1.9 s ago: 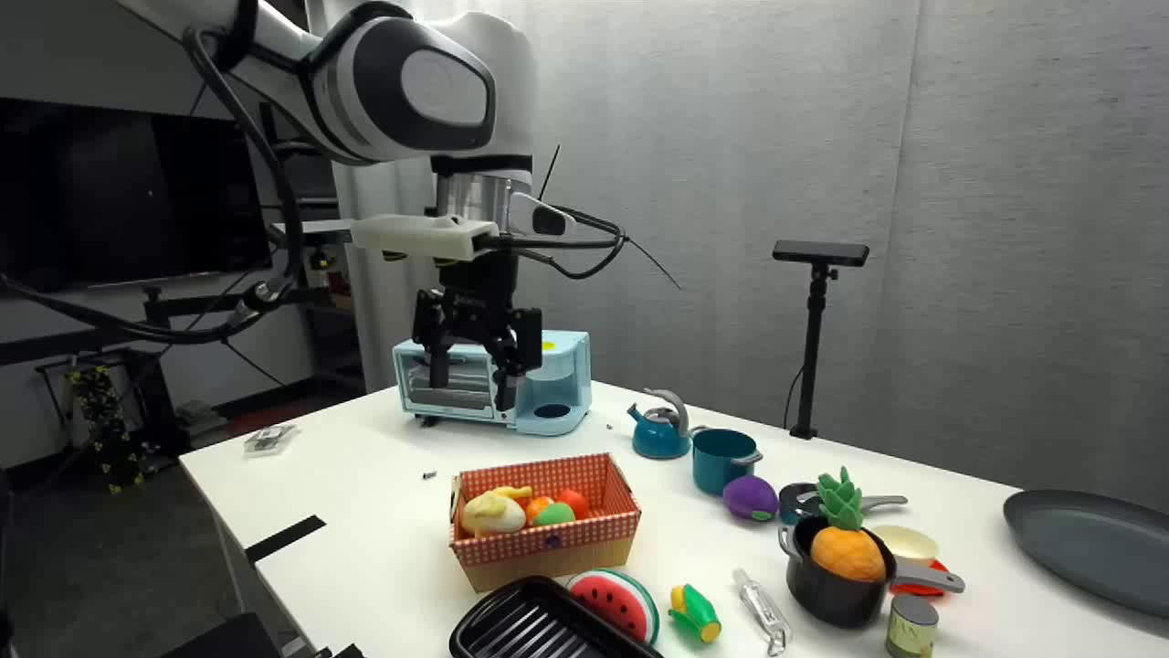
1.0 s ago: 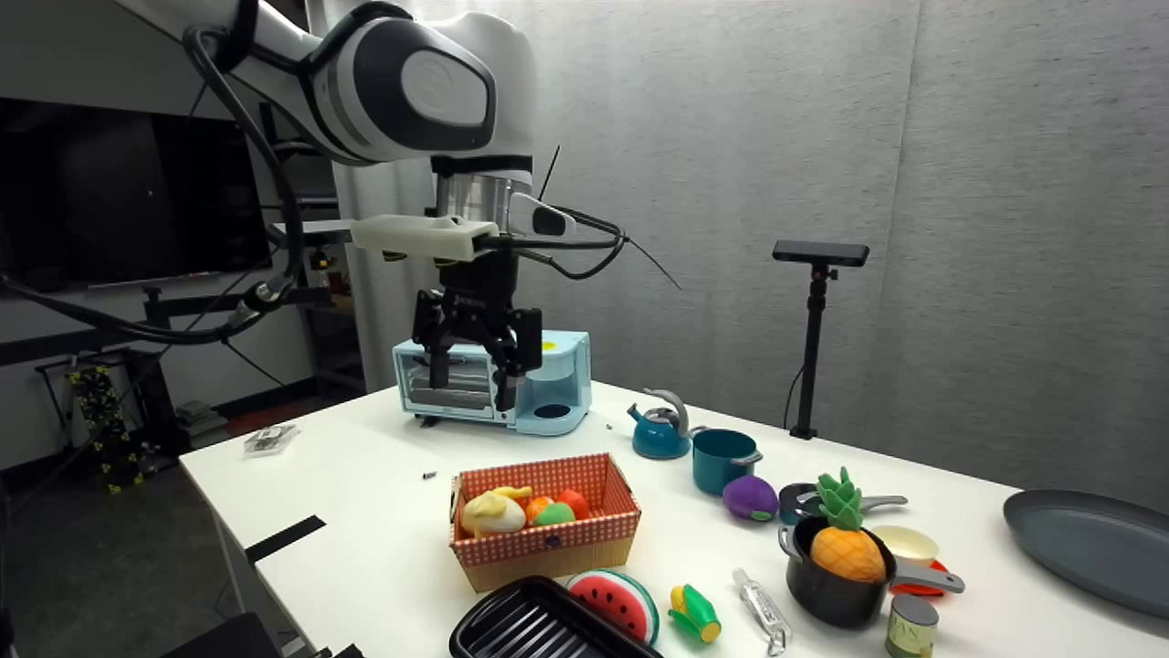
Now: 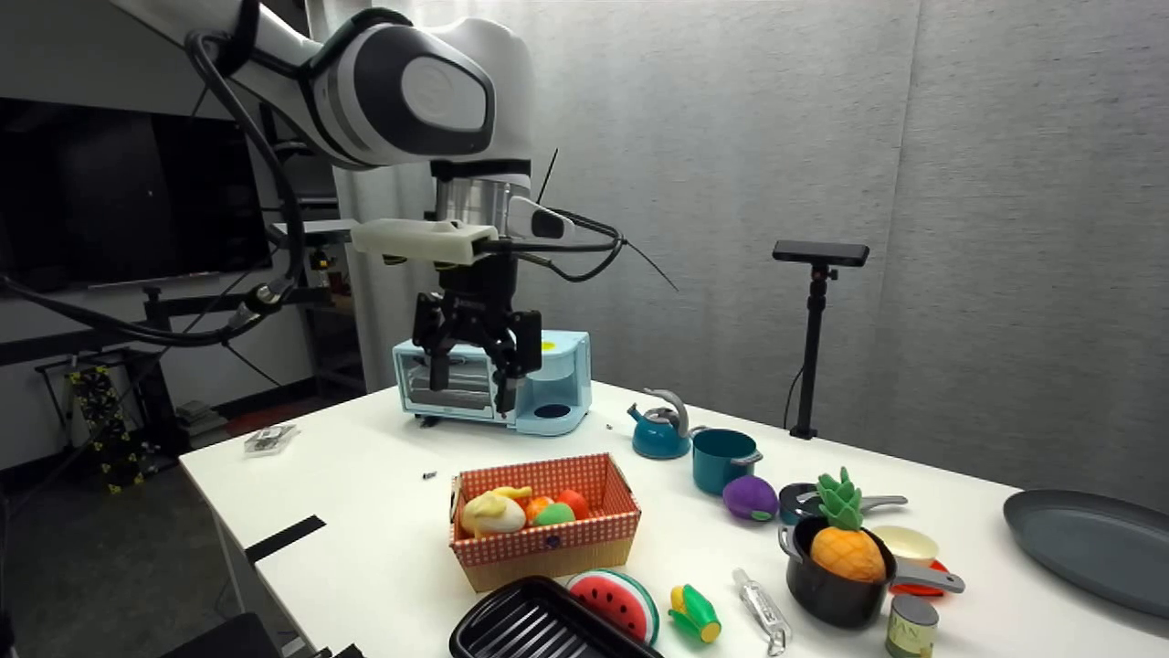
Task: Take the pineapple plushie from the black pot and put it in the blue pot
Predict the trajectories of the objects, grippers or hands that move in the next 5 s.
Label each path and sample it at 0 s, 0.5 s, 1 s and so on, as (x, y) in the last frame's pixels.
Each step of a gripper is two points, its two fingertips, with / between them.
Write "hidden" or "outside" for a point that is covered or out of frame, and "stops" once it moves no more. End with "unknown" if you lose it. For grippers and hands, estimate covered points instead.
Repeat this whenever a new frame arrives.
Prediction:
gripper: (505, 410)/(444, 391) (507, 408)/(446, 390) (507, 408)/(446, 390) (515, 409)/(454, 391) (577, 415)/(515, 399) (651, 414)/(589, 399) (711, 413)/(650, 398) (761, 415)/(702, 398) (800, 433)/(742, 410) (821, 444)/(765, 420) (848, 459)/(792, 432)

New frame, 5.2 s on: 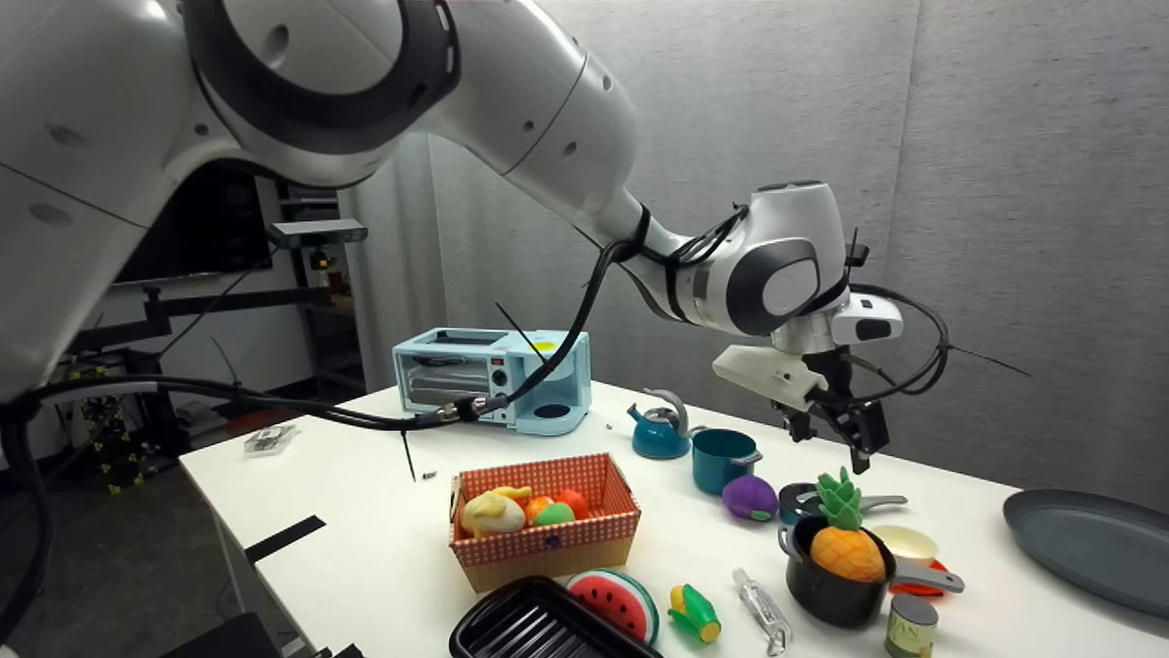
pineapple plushie: (846, 543) (846, 543) (846, 543) (846, 543) (846, 541) (842, 534) (832, 502) (807, 460) (758, 446) (732, 429) (712, 413)
gripper: (861, 472)/(804, 443) (866, 505)/(809, 473) (864, 515)/(809, 484) (866, 512)/(824, 489) (854, 510)/(844, 504) (846, 498)/(842, 496) (832, 458)/(828, 456) (802, 419)/(798, 417) (765, 405)/(762, 404) (737, 392)/(733, 391) (717, 377)/(714, 376)

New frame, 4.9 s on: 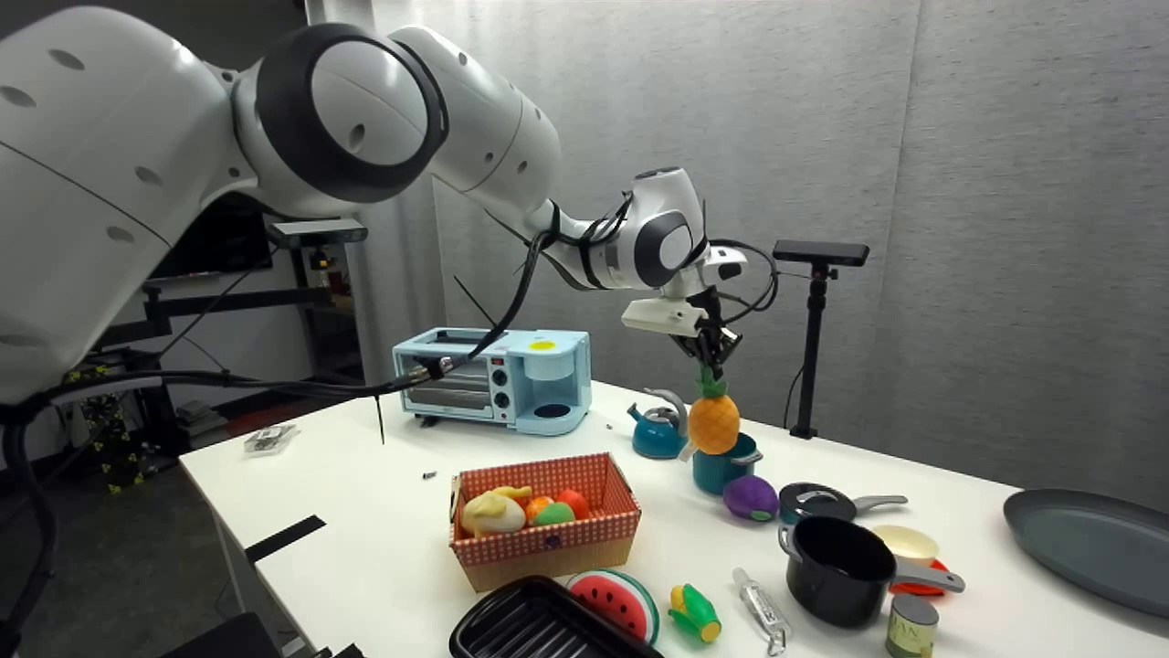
pineapple plushie: (712, 413) (709, 410) (705, 408) (715, 422) (727, 440) stops
gripper: (719, 379)/(716, 378) (711, 369)/(708, 368) (713, 374)/(709, 374) (717, 370)/(714, 369) (728, 376)/(702, 372) (735, 383)/(692, 376) (736, 388)/(692, 381) (738, 395)/(694, 388) (726, 408)/(680, 402) (692, 413)/(644, 409) (644, 429)/(591, 428)

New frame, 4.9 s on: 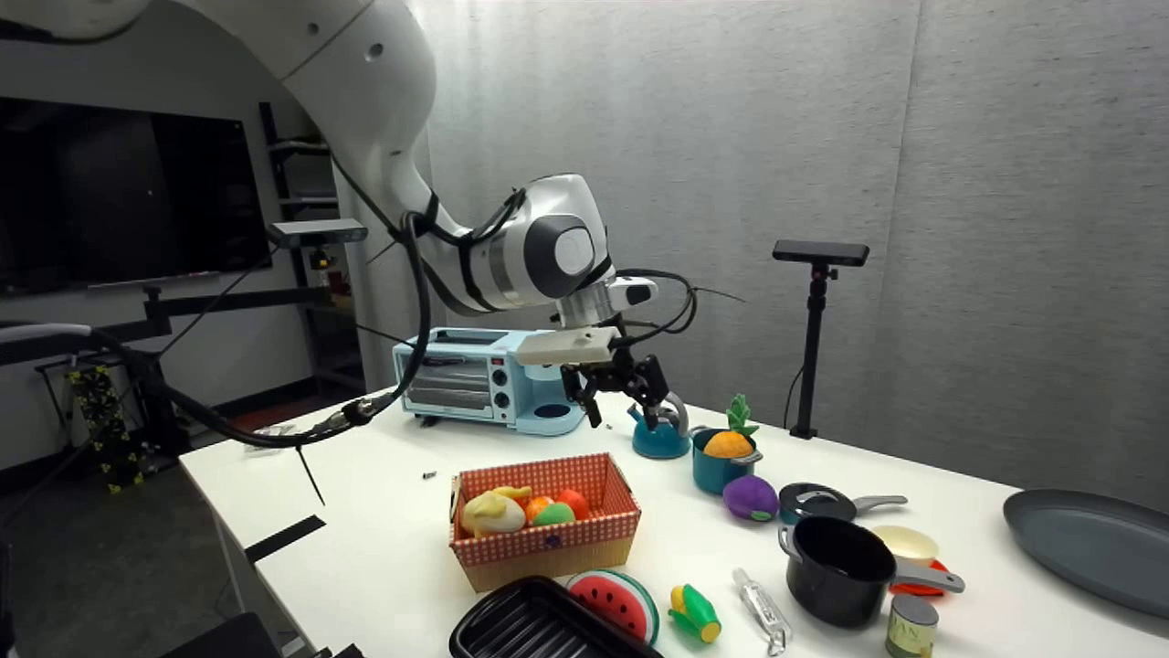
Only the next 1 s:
gripper: (652, 427)/(600, 425) (583, 439)/(527, 441) (576, 440)/(520, 442)

